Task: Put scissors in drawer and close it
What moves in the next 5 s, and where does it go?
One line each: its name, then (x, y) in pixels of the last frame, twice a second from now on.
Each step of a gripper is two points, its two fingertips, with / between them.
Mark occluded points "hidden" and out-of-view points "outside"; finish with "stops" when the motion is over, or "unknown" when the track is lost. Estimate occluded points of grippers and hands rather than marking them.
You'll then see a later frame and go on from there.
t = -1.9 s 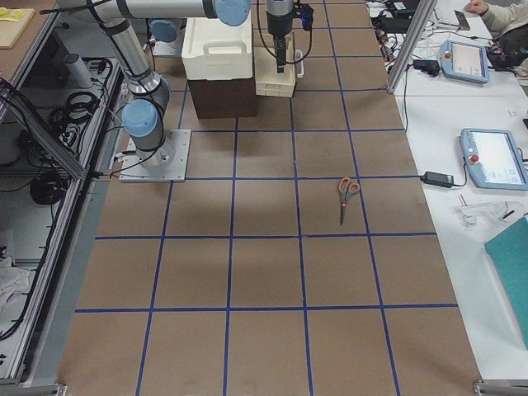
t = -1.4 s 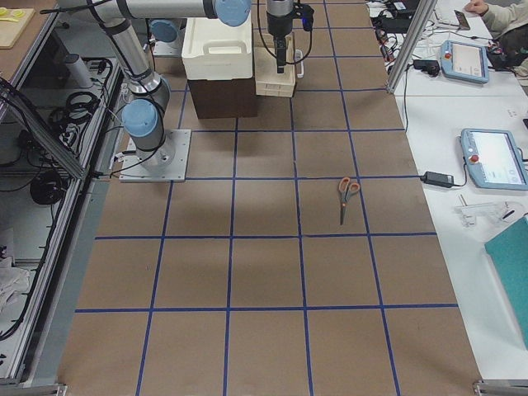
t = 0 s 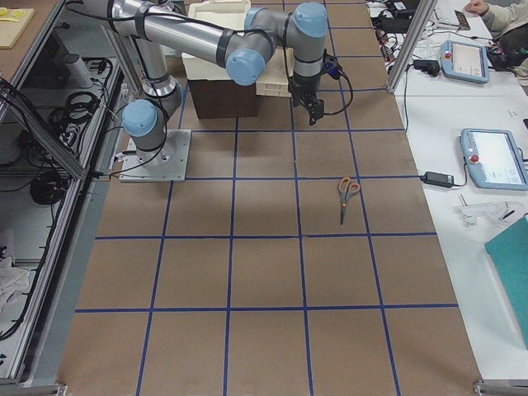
orange-handled scissors: (346, 196) (346, 196) (346, 196) (346, 196) (346, 196) (346, 196) (346, 196) (345, 196) (343, 198) (340, 185) (337, 168)
robot's right gripper: (297, 108)/(312, 125) (314, 153)/(335, 166) (324, 173)/(348, 180) (330, 184)/(354, 186) (335, 194)/(359, 196) (333, 198)/(355, 201) (331, 199)/(352, 202) (331, 199)/(351, 202) (334, 200)/(346, 202) (336, 195)/(344, 196) (332, 174)/(340, 176)

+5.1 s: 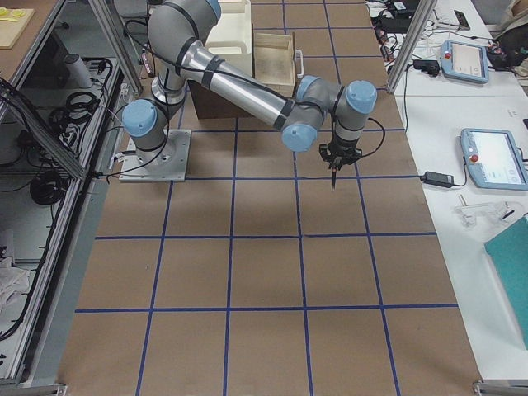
orange-handled scissors: (337, 165) (318, 120) (300, 74) (286, 49) (279, 47) (278, 52) (277, 59) (277, 64) stops
robot's left gripper: outside outside outside outside outside outside outside outside outside outside outside/(301, 4)
robot's right gripper: (330, 168)/(338, 169) (314, 111)/(322, 113) (295, 67)/(302, 69) (281, 50)/(288, 51) (274, 51)/(281, 51) (273, 55)/(279, 55) (273, 57)/(279, 57) (270, 54)/(283, 55) (281, 50)/(301, 57) (296, 57)/(308, 71) (288, 50)/(292, 67)

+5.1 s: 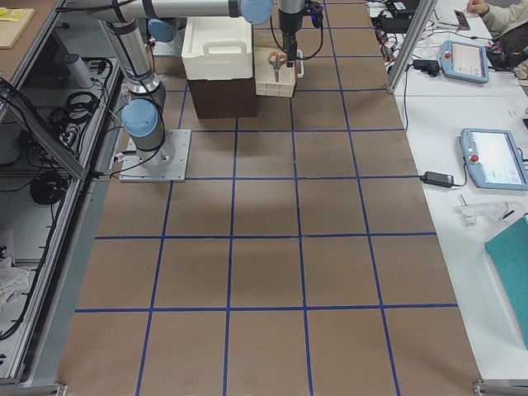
orange-handled scissors: (277, 64) (277, 64) (277, 64) (277, 64) (277, 64) (277, 64) (277, 64) (274, 63) (267, 63) (261, 62) hidden
wooden drawer with white handle: (276, 64) (276, 64) (276, 64) (276, 64) (276, 64) (276, 64) (276, 64) (273, 64) (266, 63) (260, 63) (250, 62)
robot's left gripper: outside/(304, 7) (313, 16)/(317, 26) (321, 33)/(325, 43) (318, 50)/(321, 62) (313, 59)/(316, 71) (307, 63)/(308, 75) (305, 68)/(306, 79) (299, 67)/(301, 78) (294, 62)/(296, 73) (286, 59)/(288, 70) (276, 56)/(277, 68)

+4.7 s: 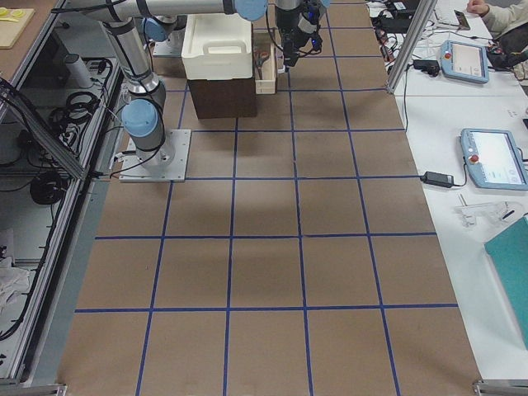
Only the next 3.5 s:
wooden drawer with white handle: (257, 63) (247, 62) (239, 62) stops
robot's left gripper: (283, 58)/(285, 70) (272, 56)/(273, 67) (265, 56)/(266, 67) (265, 56)/(265, 68) (268, 56)/(269, 67) (288, 39)/(290, 49) (283, 2)/(285, 12) outside

